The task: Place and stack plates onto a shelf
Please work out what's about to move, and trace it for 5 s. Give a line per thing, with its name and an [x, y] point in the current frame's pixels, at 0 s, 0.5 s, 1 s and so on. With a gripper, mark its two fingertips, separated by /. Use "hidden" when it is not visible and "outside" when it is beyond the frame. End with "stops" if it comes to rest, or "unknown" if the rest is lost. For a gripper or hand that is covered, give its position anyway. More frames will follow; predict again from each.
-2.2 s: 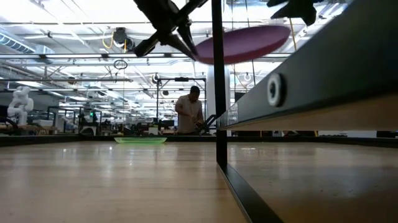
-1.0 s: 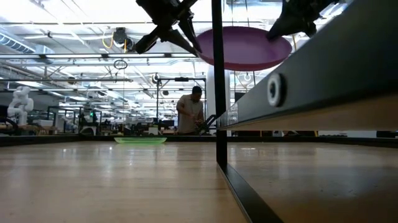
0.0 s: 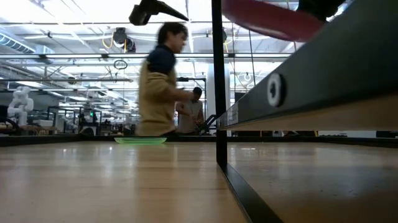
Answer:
purple plate: [275, 19] [313, 2] [347, 1] hidden hidden hidden hidden hidden hidden hidden hidden
robot's left gripper: [190, 21]/outside [182, 25]/[195, 5] [181, 25]/[194, 5] [178, 25]/[192, 4] [172, 24]/[185, 2] [168, 24]/[182, 2] [168, 25]/[181, 2] [168, 25]/[181, 2] [167, 30]/[181, 10] [155, 69]/[169, 61] [132, 109]/[148, 104]
robot's right gripper: [283, 37]/[283, 38] [311, 16]/[311, 16] [367, 9]/[367, 9] outside outside outside outside outside outside outside outside

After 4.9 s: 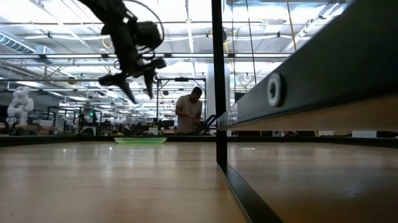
translucent green plate: [141, 141] [141, 141] [141, 141] [141, 141] [142, 141] [147, 139] [173, 120] hidden hidden hidden hidden
robot's left gripper: [138, 103]/[153, 98] [123, 128]/[139, 123] [120, 140]/[136, 134] [121, 145]/[136, 138] [123, 144]/[130, 141] [126, 143]/[127, 142] [149, 129]/[149, 129] [190, 89]/[190, 88] [215, 31]/[215, 31] outside outside

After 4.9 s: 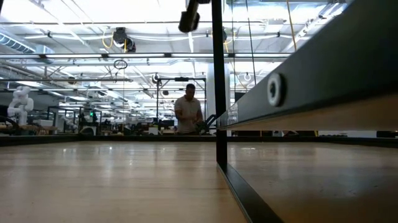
translucent green plate: hidden hidden [289, 2] hidden hidden [328, 15] [328, 22] [329, 34] hidden hidden hidden
robot's left gripper: outside outside outside outside outside [308, 7]/[308, 6] [308, 34]/[309, 33] [312, 30]/[317, 24] [312, 31]/[319, 21] outside outside

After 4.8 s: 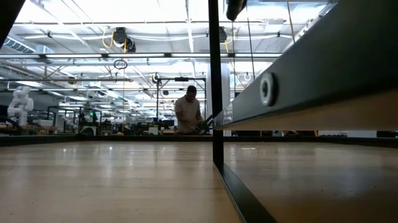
robot's left gripper: outside outside [229, 20]/[229, 20] [184, 36]/[184, 36] [172, 36]/[172, 36] [173, 30]/[173, 30] [158, 32]/[158, 32] [135, 56]/[135, 56] [122, 61]/[122, 61] [118, 59]/[118, 59] [119, 60]/[119, 60]
robot's right gripper: outside outside [327, 6]/[327, 6] [326, 45]/[326, 45] [326, 48]/[326, 48] [326, 52]/[326, 52] [326, 46]/[326, 46] [326, 55]/[326, 55] [324, 42]/[324, 42] [324, 43]/[324, 43] [329, 34]/[329, 34]

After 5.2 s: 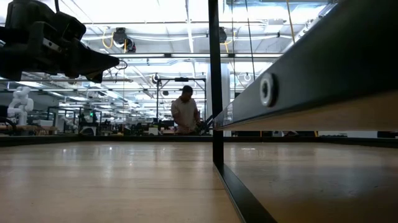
robot's left gripper: [119, 60]/[119, 60] [119, 60]/[119, 60] [120, 60]/[120, 60] [114, 56]/[114, 56] [110, 64]/[110, 64] [105, 66]/[105, 66] [101, 57]/[101, 57] [98, 55]/[98, 55] [98, 55]/[98, 55] [98, 51]/[98, 51] [98, 50]/[98, 50]
robot's right gripper: [326, 40]/[326, 40] [319, 57]/[319, 57] [318, 64]/[318, 64] stops

